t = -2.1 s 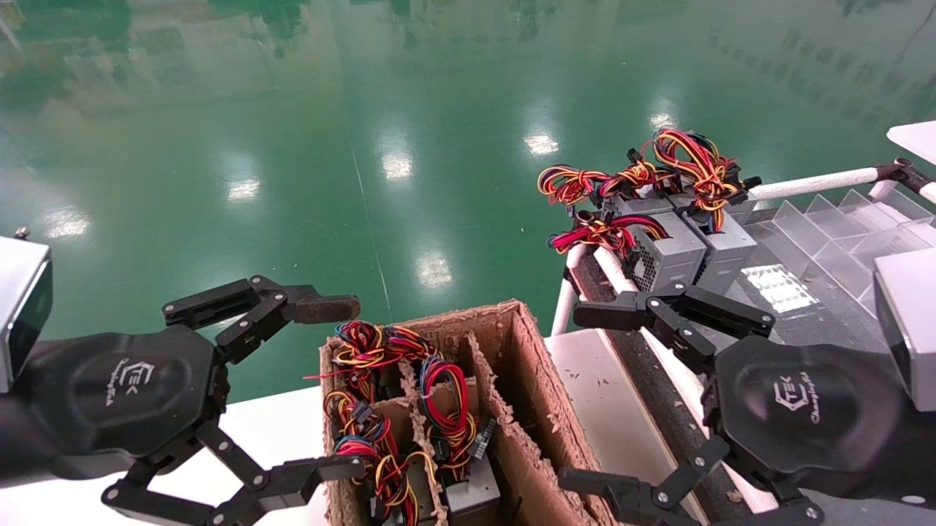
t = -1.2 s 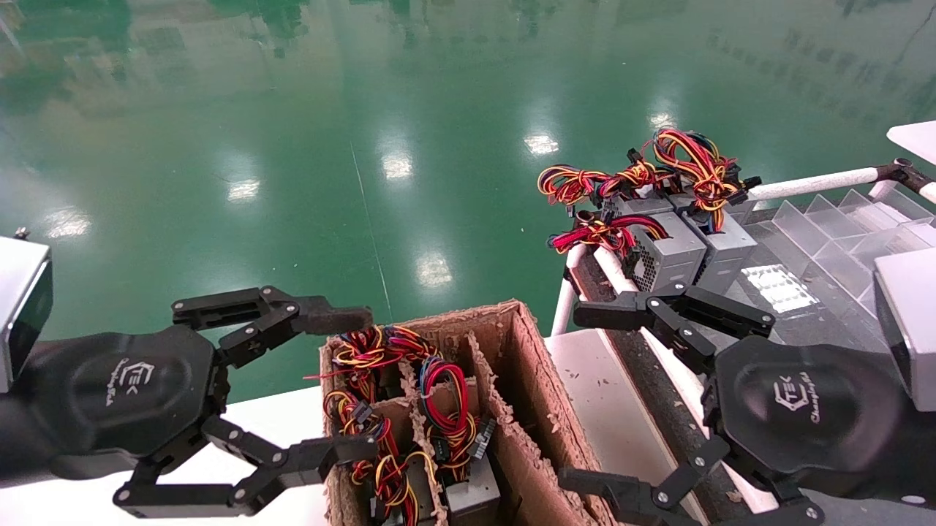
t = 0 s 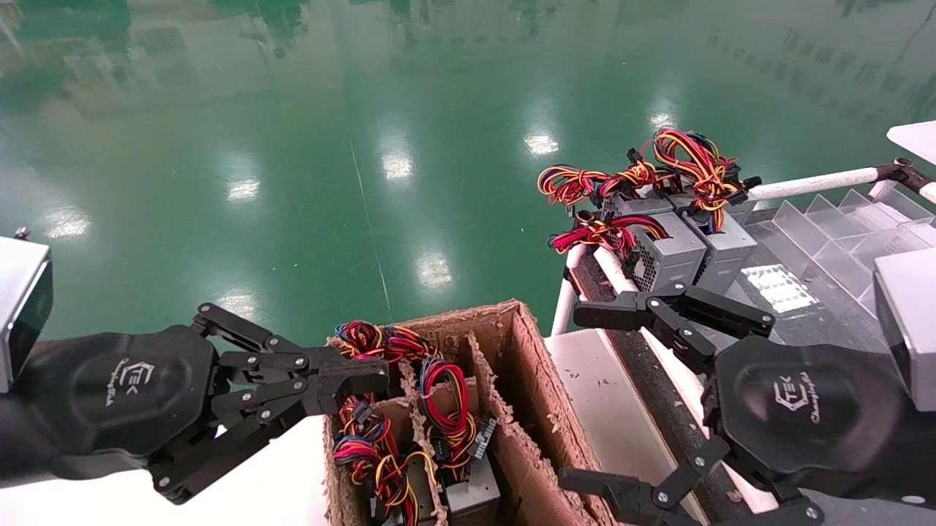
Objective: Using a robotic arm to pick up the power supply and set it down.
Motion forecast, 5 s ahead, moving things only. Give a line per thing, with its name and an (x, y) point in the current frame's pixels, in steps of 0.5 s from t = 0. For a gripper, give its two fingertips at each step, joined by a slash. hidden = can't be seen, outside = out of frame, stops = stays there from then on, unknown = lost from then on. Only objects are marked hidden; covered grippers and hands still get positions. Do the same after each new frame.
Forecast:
grey power supply with coloured cables: (462, 476) (462, 476) (462, 476) (462, 476) (462, 476) (462, 476) (465, 460) (470, 433) (475, 405) (497, 291) (561, 115)
robot's left gripper: (371, 330)/(371, 320) (371, 331)/(371, 319) (368, 352)/(368, 300) (354, 386)/(355, 275) (340, 407)/(344, 262) stops
robot's right gripper: (569, 482)/(573, 353) (569, 481)/(574, 356) (543, 464)/(559, 382) (465, 426)/(490, 367) (437, 420)/(461, 366) (433, 423)/(452, 381) (434, 412)/(442, 395) (438, 392)/(440, 387) (455, 329)/(456, 325) (502, 168)/(504, 165) outside

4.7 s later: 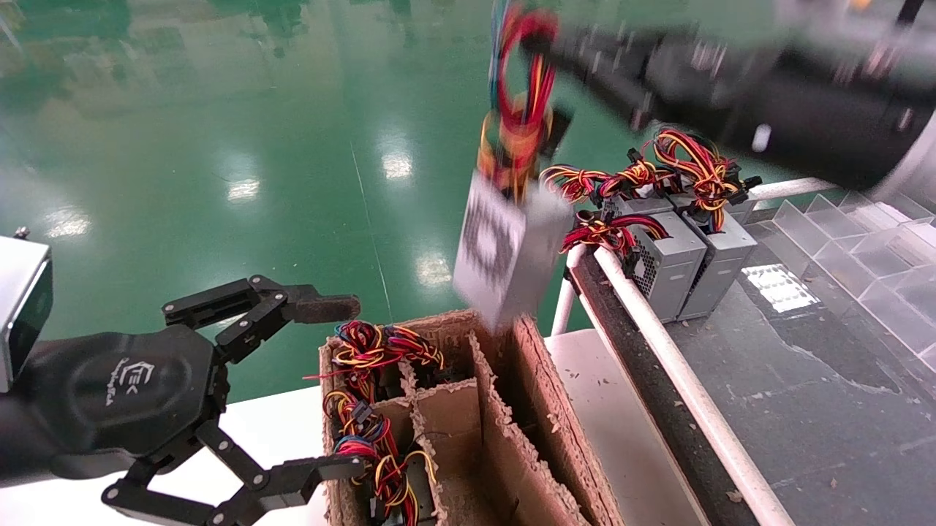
grey power supply with coloured cables: (510, 222) (595, 44) (743, 73) (856, 118) (820, 208) (760, 228) (755, 235) (751, 243) stops
robot's right gripper: (526, 64)/(529, 61) outside outside outside (866, 84)/(871, 82) (775, 120)/(779, 119) (746, 143)/(750, 141) (745, 151)/(751, 148) (757, 151)/(779, 140) (765, 181)/(806, 159) (777, 140)/(825, 115)

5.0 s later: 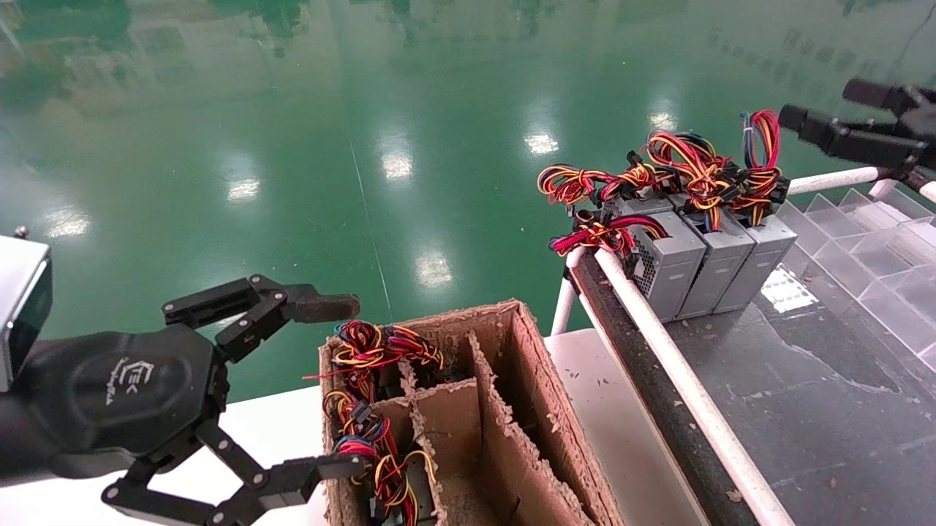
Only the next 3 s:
robot's right gripper: (777, 140)/(825, 115) (743, 153)/(788, 117) (688, 202)/(724, 151) (624, 302)/(647, 226) (571, 472)/(576, 347) (566, 501)/(569, 366) (569, 486)/(573, 357)

